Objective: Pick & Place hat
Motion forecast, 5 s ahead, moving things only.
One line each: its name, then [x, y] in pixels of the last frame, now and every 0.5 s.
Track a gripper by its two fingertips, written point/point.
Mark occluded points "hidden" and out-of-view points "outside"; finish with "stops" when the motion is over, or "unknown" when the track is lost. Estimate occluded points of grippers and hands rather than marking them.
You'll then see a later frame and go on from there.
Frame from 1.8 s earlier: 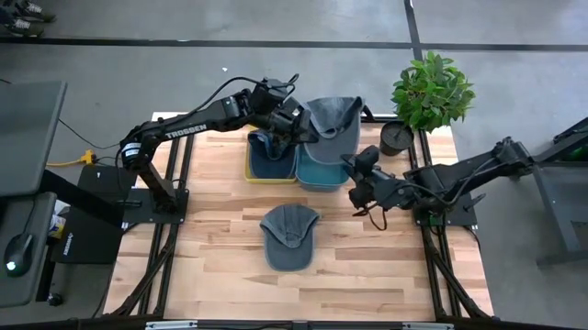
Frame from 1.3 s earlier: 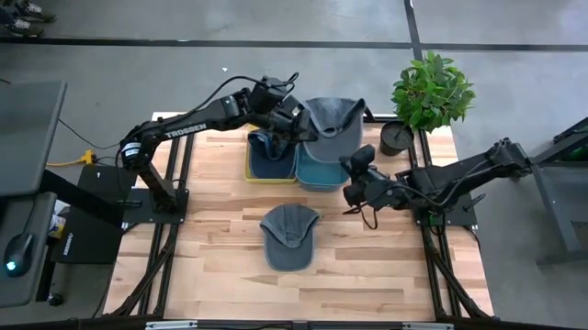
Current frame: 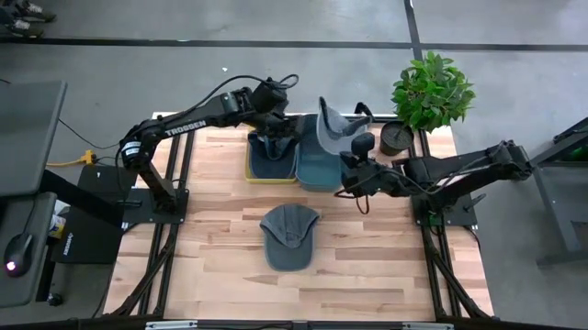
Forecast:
gray baseball cap: [341, 130] [325, 141] [320, 138] [320, 145] [321, 153] stops
robot's left gripper: [295, 135]/[306, 135] [274, 133]/[286, 138] [277, 133]/[286, 136] [280, 128]/[286, 130] [287, 124]/[290, 125] [289, 122]/[292, 122] [284, 121]/[288, 120] [274, 151]/[282, 155] [266, 198]/[278, 202] [260, 227]/[274, 225] [261, 235]/[275, 232]
robot's right gripper: [340, 155]/[340, 155] [333, 163]/[333, 163] [323, 154]/[323, 154] [325, 168]/[325, 168] [330, 170]/[328, 166] [334, 173]/[330, 164] [344, 179]/[342, 168] [352, 200]/[351, 191] [356, 204]/[355, 195] [356, 200]/[356, 191] [358, 199]/[358, 190]

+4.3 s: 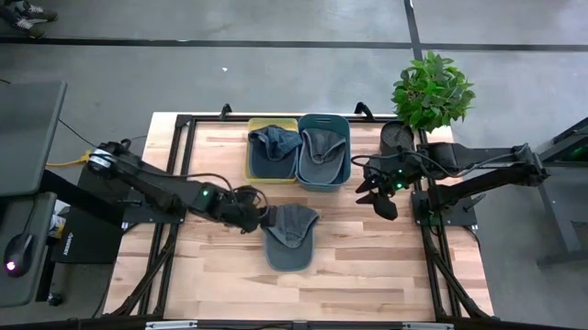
gray baseball cap: [289, 237] [289, 237] [290, 237] [293, 236] [296, 236] [300, 233] [308, 209] [321, 183] [328, 169] [331, 165] [334, 159]
robot's left gripper: [262, 220]/[275, 220] [259, 232]/[273, 230] [266, 233]/[279, 229] [269, 229]/[275, 228] [274, 228]/[275, 228] [279, 222]/[279, 222] [286, 202]/[286, 202] [298, 170]/[299, 170] [305, 159]/[306, 159] [308, 156]/[309, 156] [309, 150]/[310, 150]
robot's right gripper: [356, 203]/[355, 194] [357, 200]/[357, 191] [358, 199]/[358, 190] [360, 199]/[360, 189] [362, 202]/[360, 192] [368, 218]/[362, 208] [357, 223]/[350, 213] [352, 213]/[347, 205] [354, 195]/[350, 189] [355, 195]/[351, 188] [354, 204]/[351, 198]

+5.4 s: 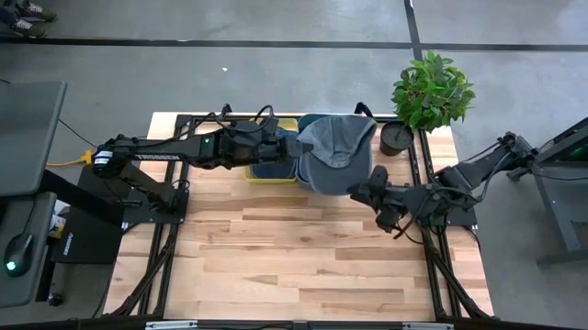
gray baseball cap: [336, 153] [337, 155] [337, 161] [337, 161] [333, 162] [326, 153] [323, 144] [316, 136] [315, 133] [317, 131] [320, 136]
robot's left gripper: [312, 146]/[312, 146] [312, 147]/[313, 147] [313, 149]/[313, 148] [305, 148]/[313, 148] [277, 151]/[288, 154] [275, 160]/[285, 164] [283, 176]/[288, 180] [272, 180]/[270, 184] [252, 179]/[246, 183] [252, 183]/[246, 189] [248, 175]/[242, 181]
robot's right gripper: [350, 196]/[347, 190] [348, 191]/[346, 186] [346, 190]/[346, 189] [349, 184]/[349, 184] [346, 187]/[346, 187] [334, 174]/[334, 174] [329, 160]/[329, 160] [319, 154]/[318, 154] [317, 148]/[317, 148] [319, 146]/[319, 146] [321, 153]/[321, 153]

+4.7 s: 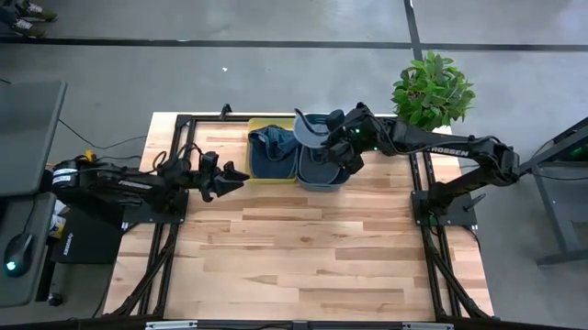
gray baseball cap: [318, 130] [321, 140] [325, 144] [325, 145] [327, 149] stops
robot's left gripper: [249, 178]/[244, 185] [244, 174]/[237, 181] [241, 175]/[232, 181] [241, 176]/[232, 183] [242, 177]/[234, 183] [247, 183]/[240, 189] [241, 182]/[233, 194] [239, 181]/[231, 194] [234, 185]/[224, 198] [232, 184]/[223, 198] [231, 176]/[225, 189]
robot's right gripper: [320, 146]/[320, 146] [322, 157]/[321, 157] [331, 162]/[329, 160] [330, 161]/[326, 157] [347, 163]/[344, 157] [355, 183]/[355, 175] [364, 204]/[364, 197] [375, 191]/[375, 184] [371, 195]/[371, 188] stops

